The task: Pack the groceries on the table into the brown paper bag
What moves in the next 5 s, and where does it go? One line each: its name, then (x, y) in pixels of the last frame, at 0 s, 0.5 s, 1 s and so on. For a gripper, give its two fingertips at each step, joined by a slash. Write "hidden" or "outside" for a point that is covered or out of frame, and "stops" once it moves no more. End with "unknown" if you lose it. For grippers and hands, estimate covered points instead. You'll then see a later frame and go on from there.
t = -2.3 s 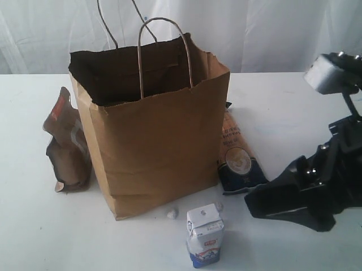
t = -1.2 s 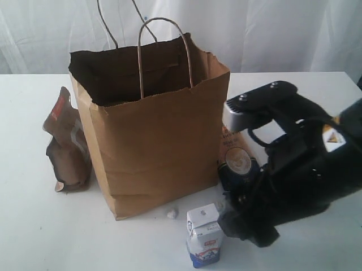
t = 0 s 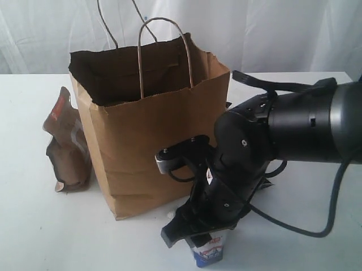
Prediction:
white and blue milk carton: (207, 236) (223, 162) (242, 46) (204, 29) (173, 58) (162, 82) (161, 93) (152, 95) (146, 97) (140, 99) (140, 99)
robot's right gripper: (187, 243)/(214, 225) (198, 194)/(230, 168) (213, 43)/(253, 24) (171, 26)/(203, 12) (147, 54)/(178, 41) (140, 87)/(167, 74) (139, 97)/(166, 84) (130, 97)/(172, 77) (125, 75)/(172, 55) (107, 43)/(164, 23) outside

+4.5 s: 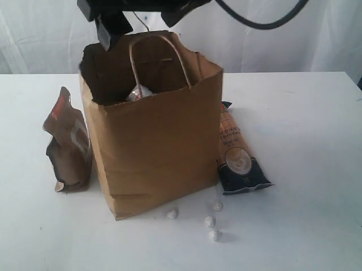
robot's right gripper: (107, 43)/(164, 23) outside outside (347, 160)/(347, 160) (249, 201)/(249, 200) (220, 230)/(236, 219) (208, 244)/(232, 227) (204, 249)/(227, 232) (209, 243)/(218, 237) (229, 260)/(238, 255) (220, 205)/(230, 200)

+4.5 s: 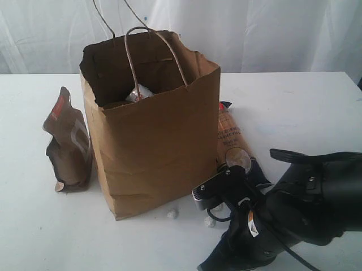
robot's right gripper: (229, 260)/(238, 255) (220, 205)/(230, 200) (223, 37)/(234, 33) (169, 43)/(182, 39) (159, 42)/(194, 31) (250, 69)/(291, 48) (247, 167)/(279, 158) (213, 201)/(240, 196) (198, 210)/(224, 206) (193, 208)/(218, 203) (201, 208)/(225, 202)

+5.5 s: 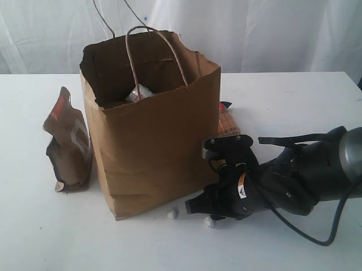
robot's right gripper: (204, 208)/(226, 203) (202, 209)/(224, 204) (204, 209)/(221, 205) (203, 210)/(220, 206) (206, 209)/(215, 207) (217, 192)/(226, 190) (227, 68)/(237, 68) (191, 30)/(201, 30) (164, 31)/(193, 29) outside (272, 151)/(303, 137)

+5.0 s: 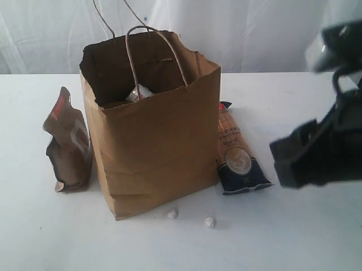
small white candy ball: (210, 222) (210, 222) hidden hidden hidden (206, 94) hidden hidden hidden hidden hidden
robot's right gripper: (272, 151)/(303, 137) (227, 233)/(249, 216) (205, 233)/(225, 218) (201, 233)/(220, 219) (213, 236)/(219, 231) (204, 103)/(210, 100) (166, 50)/(173, 49) (148, 66)/(153, 65) (131, 56)/(167, 52) (148, 72)/(185, 63) (174, 118)/(209, 104)

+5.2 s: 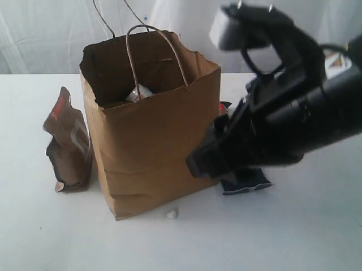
robot's right gripper: (189, 166)/(222, 149) (180, 218)/(211, 199) (170, 230)/(200, 215) (172, 234)/(200, 221) (159, 228)/(186, 218) (157, 224)/(176, 216) (163, 226)/(169, 223) (133, 243)/(139, 240) (108, 146)/(115, 143) (115, 14)/(121, 14) (149, 73)/(153, 72)

